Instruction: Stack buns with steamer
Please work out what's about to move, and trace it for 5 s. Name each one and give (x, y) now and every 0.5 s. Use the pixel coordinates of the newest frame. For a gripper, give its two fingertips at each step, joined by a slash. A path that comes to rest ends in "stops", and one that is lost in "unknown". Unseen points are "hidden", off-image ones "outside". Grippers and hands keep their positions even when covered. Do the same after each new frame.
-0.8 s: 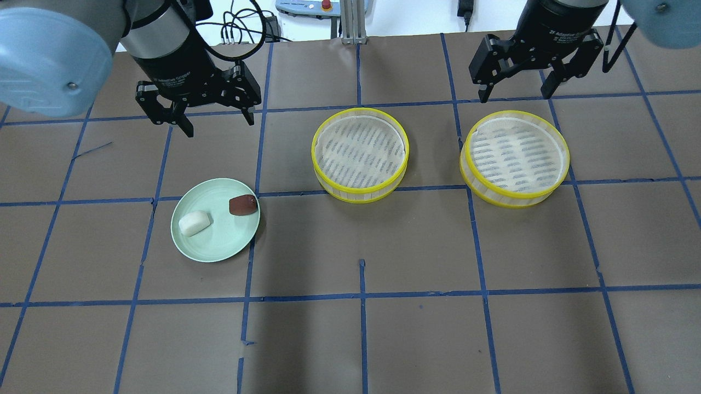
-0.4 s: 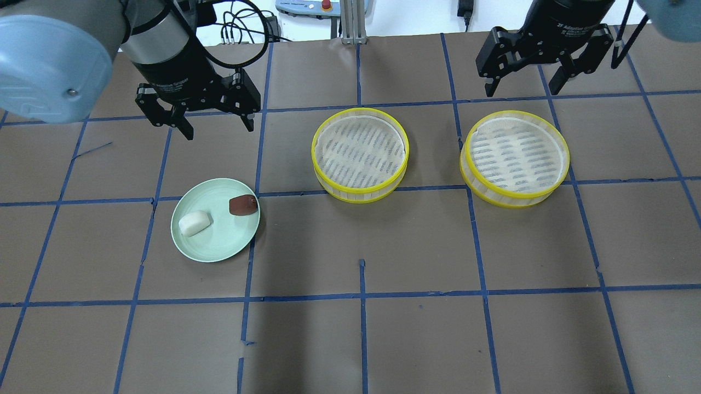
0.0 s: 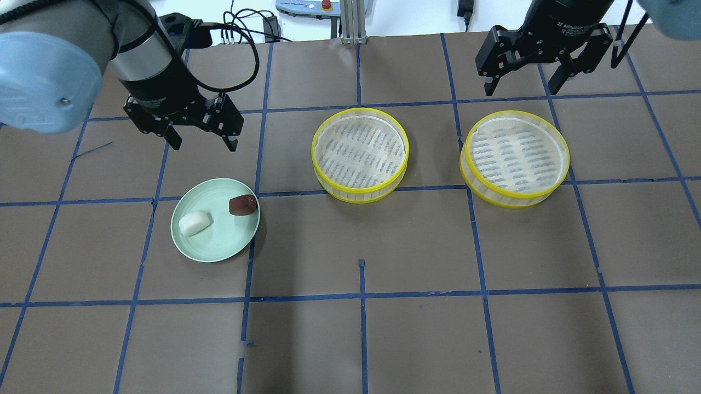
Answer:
white bun: (194, 223) (194, 223) (194, 223) (194, 222) (229, 207) (278, 186) (327, 160) (345, 152) stops
yellow-rimmed steamer basket: (515, 159) (515, 159) (515, 159) (515, 159) (515, 159) (515, 159) (515, 159) (515, 157) (516, 149) (484, 121) (452, 98)
robot's left gripper: (183, 146)/(234, 147) (172, 184)/(213, 189) (180, 208)/(212, 213) (198, 220)/(208, 222) (206, 193)/(210, 193) (287, 170)/(290, 169) (339, 145)/(341, 143) (331, 149)/(349, 130) (285, 157)/(321, 139) (240, 184)/(279, 185) (232, 195)/(253, 200)
robot's right gripper: (489, 92)/(548, 91) (495, 104)/(551, 103) (507, 108)/(559, 110) (526, 110)/(574, 111) (542, 121)/(588, 123) (550, 136)/(593, 137) (550, 151)/(588, 152) (554, 158)/(575, 158) (568, 146)/(571, 146) (565, 106)/(568, 106) (493, 98)/(497, 99)

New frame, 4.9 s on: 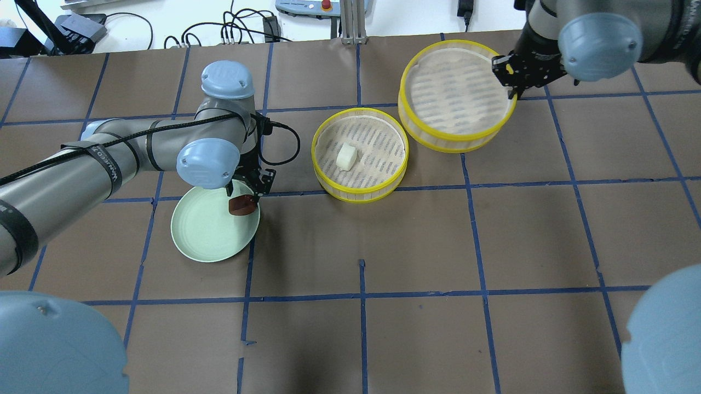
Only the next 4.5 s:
brown bun: (243, 205) (247, 190) (250, 175) (267, 160) (322, 143) (348, 135) (336, 139) (338, 137) stops
yellow-rimmed steamer basket: (457, 96) (426, 110) (394, 123) (370, 134) (364, 136) stops
robot's left gripper: (230, 194)/(256, 200) (237, 193)/(241, 194) (241, 173)/(244, 172) (279, 129)/(280, 128) (318, 117)/(320, 113) (294, 122)/(318, 87) (225, 127)/(270, 101) (171, 140)/(226, 130) (170, 136)/(224, 129) (166, 134)/(221, 127)
robot's right gripper: (502, 97)/(505, 97) (459, 120)/(463, 120) (433, 135)/(437, 136) (415, 142)/(418, 143) (411, 146)/(415, 147) (411, 147)/(414, 147) (409, 145)/(413, 146) (406, 145)/(415, 147) (401, 128)/(438, 133) (465, 106)/(518, 108)

